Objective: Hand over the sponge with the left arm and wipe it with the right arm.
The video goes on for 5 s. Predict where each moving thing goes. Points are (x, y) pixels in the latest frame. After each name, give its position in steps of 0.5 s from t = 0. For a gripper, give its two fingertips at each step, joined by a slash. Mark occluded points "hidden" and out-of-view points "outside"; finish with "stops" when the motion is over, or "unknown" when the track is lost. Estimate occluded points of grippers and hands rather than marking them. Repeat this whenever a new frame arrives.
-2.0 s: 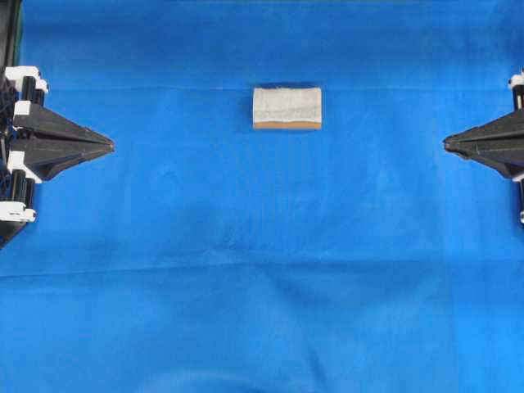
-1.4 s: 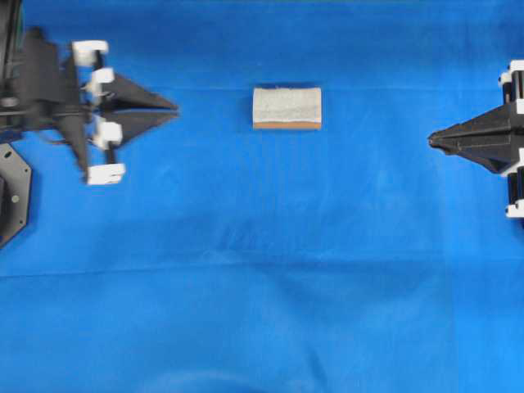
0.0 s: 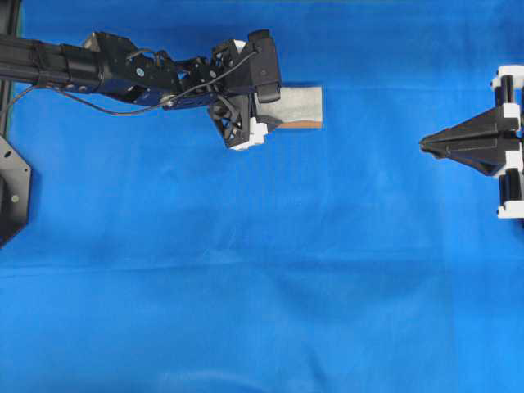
grey and orange sponge: (287, 108) (286, 119) (286, 129) (286, 141) (288, 157) (289, 165) (287, 167) (284, 168) (281, 168) (281, 168) (283, 175)
robot's left gripper: (273, 78)/(282, 127) (269, 98)/(273, 121) (270, 93)/(274, 114) (275, 148)/(278, 170) (275, 153)/(278, 176) (275, 154)/(278, 176) (276, 156)/(278, 178) (276, 159)/(277, 180) (267, 135)/(270, 196) (202, 117)/(203, 182) (190, 113)/(190, 179)
robot's right gripper: (429, 154)/(429, 136) (428, 155)/(428, 137) (428, 155)/(427, 137) (426, 155)/(425, 137) (381, 165)/(380, 140) (314, 192)/(314, 130) (294, 197)/(295, 139) (293, 188)/(294, 147) (296, 180)/(296, 154) (298, 180)/(298, 154) (300, 190)/(300, 166)

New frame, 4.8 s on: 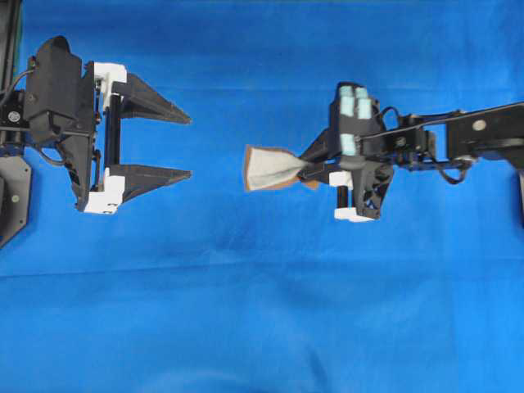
grey and orange sponge: (280, 169) (287, 185) (289, 157) (295, 123) (290, 166) (284, 207) (290, 161) (295, 137) (289, 211) (288, 212) (290, 165)
robot's right gripper: (299, 182)/(299, 156) (300, 198)/(302, 176) (300, 179)/(302, 157) (313, 116)/(319, 95) (302, 192)/(304, 170) (300, 244)/(299, 220) (306, 148)/(309, 126) (310, 139)/(313, 118) (305, 251)/(303, 228) (303, 218)/(303, 195) (305, 173)/(307, 151)

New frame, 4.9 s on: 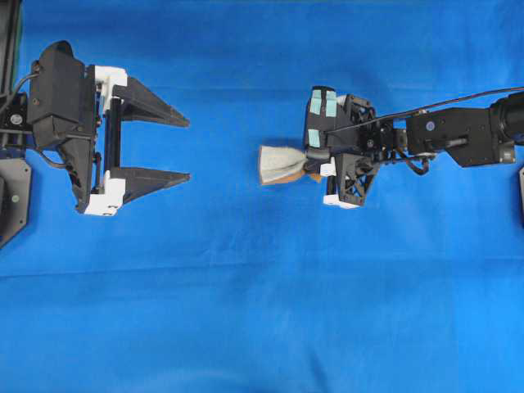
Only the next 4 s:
robot's left gripper: (188, 117)/(188, 182) (188, 117)/(188, 182) (188, 119)/(188, 184) (188, 119)/(188, 184) (189, 118)/(188, 184) (170, 114)/(168, 181) (111, 105)/(105, 176) (64, 114)/(56, 182) (66, 131)/(60, 194)
robot's right gripper: (305, 172)/(307, 150) (303, 184)/(308, 139) (300, 183)/(306, 133) (306, 174)/(311, 117) (328, 177)/(332, 115) (338, 172)/(341, 108) (407, 154)/(412, 83) (474, 158)/(478, 90) (473, 180)/(473, 117)

